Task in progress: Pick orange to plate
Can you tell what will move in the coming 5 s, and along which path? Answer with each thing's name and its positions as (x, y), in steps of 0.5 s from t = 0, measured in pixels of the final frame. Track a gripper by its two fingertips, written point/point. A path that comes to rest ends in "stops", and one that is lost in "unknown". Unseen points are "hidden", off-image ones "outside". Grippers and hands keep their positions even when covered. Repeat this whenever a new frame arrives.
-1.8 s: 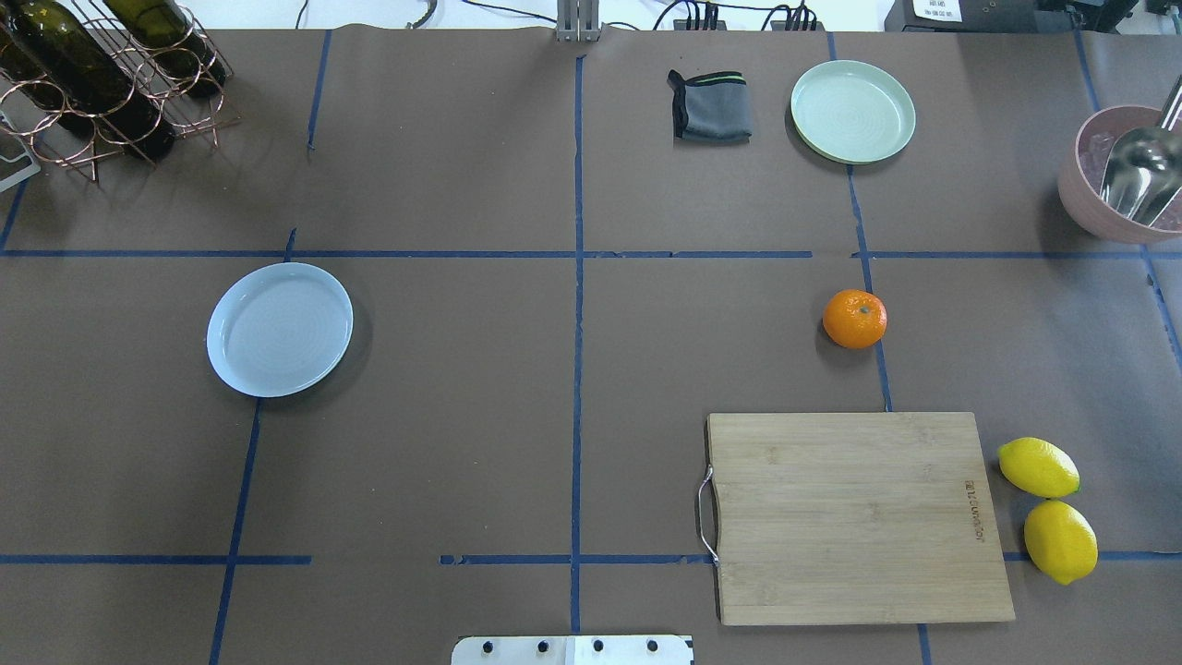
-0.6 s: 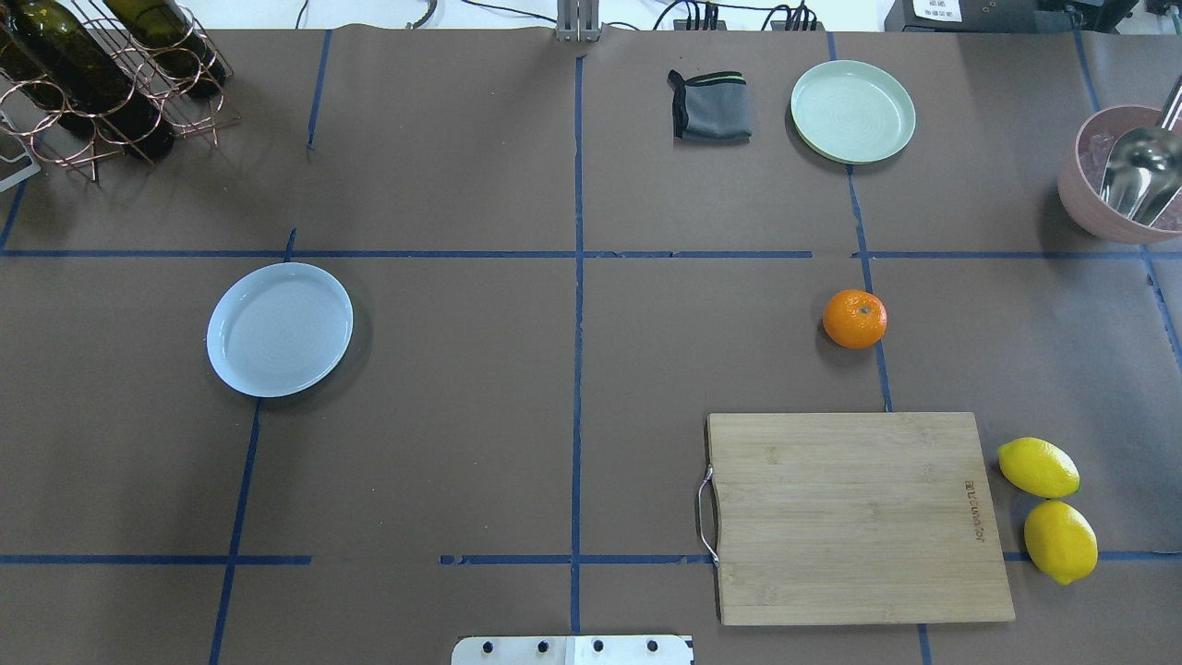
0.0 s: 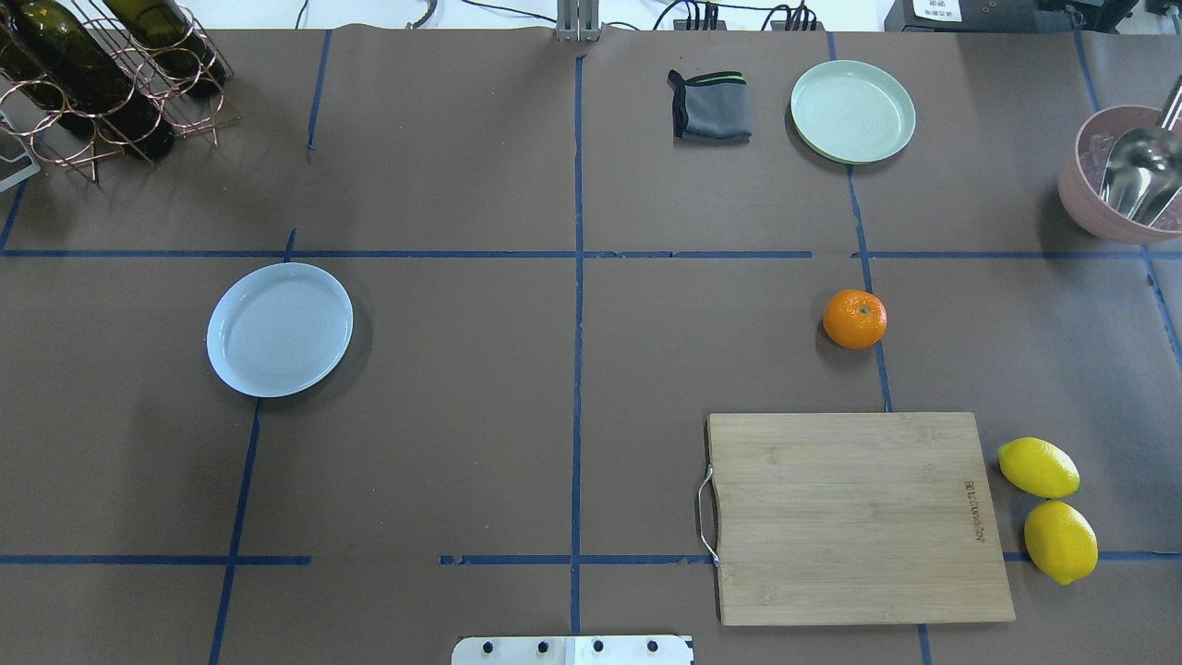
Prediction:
light blue plate: (281, 329) (281, 329) (281, 329) (282, 329) (326, 310) (421, 284) (491, 308) (562, 331) (576, 336) stops
robot's left gripper: outside (128, 311)/(187, 311) (184, 325)/(238, 324) (207, 333)/(232, 333) (232, 327)/(233, 327) (391, 290)/(393, 290) (504, 329)/(505, 328) (501, 345)/(514, 341) (481, 329)/(535, 313) (463, 325)/(523, 305) (462, 329)/(522, 306)
robot's right gripper: outside outside outside outside outside outside outside outside (1048, 268)/(1101, 249) (870, 283)/(930, 274) (826, 308)/(888, 300)

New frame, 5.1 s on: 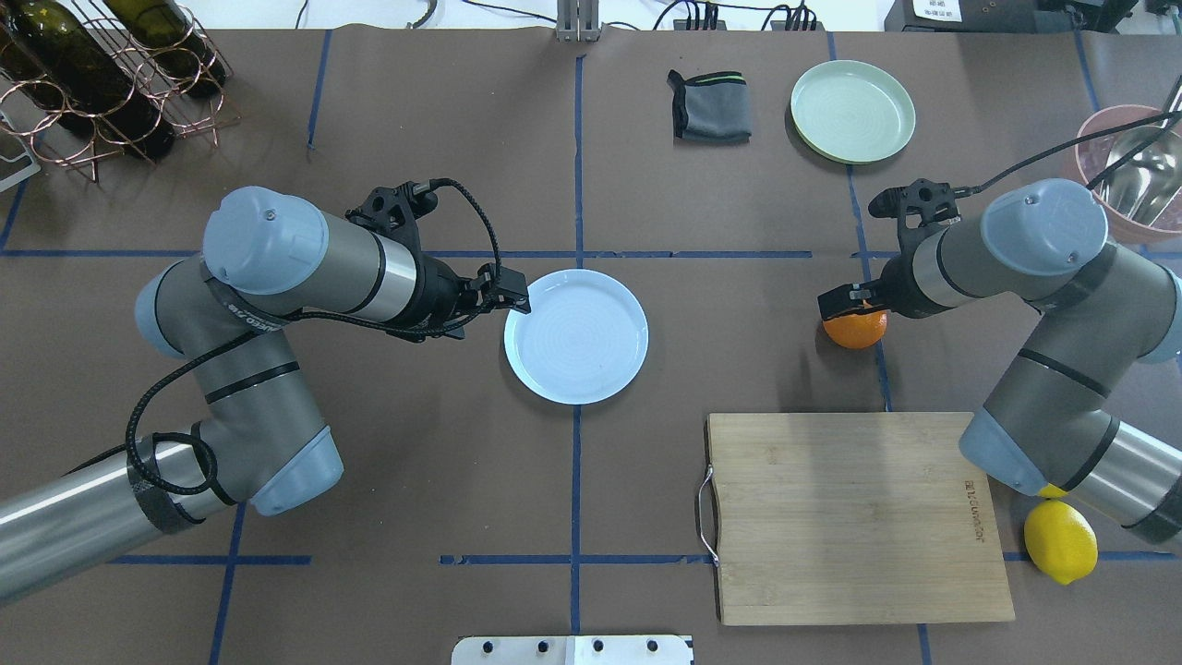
orange: (855, 318) (855, 318) (847, 318) (777, 296) (634, 302) (578, 333) stops
robot's left gripper: (463, 329)/(523, 306) (463, 329)/(523, 307) (463, 330)/(523, 307) (457, 325)/(517, 302) (400, 313)/(461, 287) (393, 311)/(453, 285) (392, 311)/(452, 284) (389, 308)/(449, 281) (322, 311)/(382, 295) (129, 251)/(189, 265) outside
robot's right gripper: (825, 312)/(887, 304) (824, 319)/(886, 310) (817, 319)/(874, 311) (771, 293)/(825, 291) (596, 293)/(652, 302) (552, 324)/(607, 334) (549, 330)/(607, 339) (543, 316)/(609, 328) (644, 272)/(711, 291) (925, 179)/(990, 193) outside

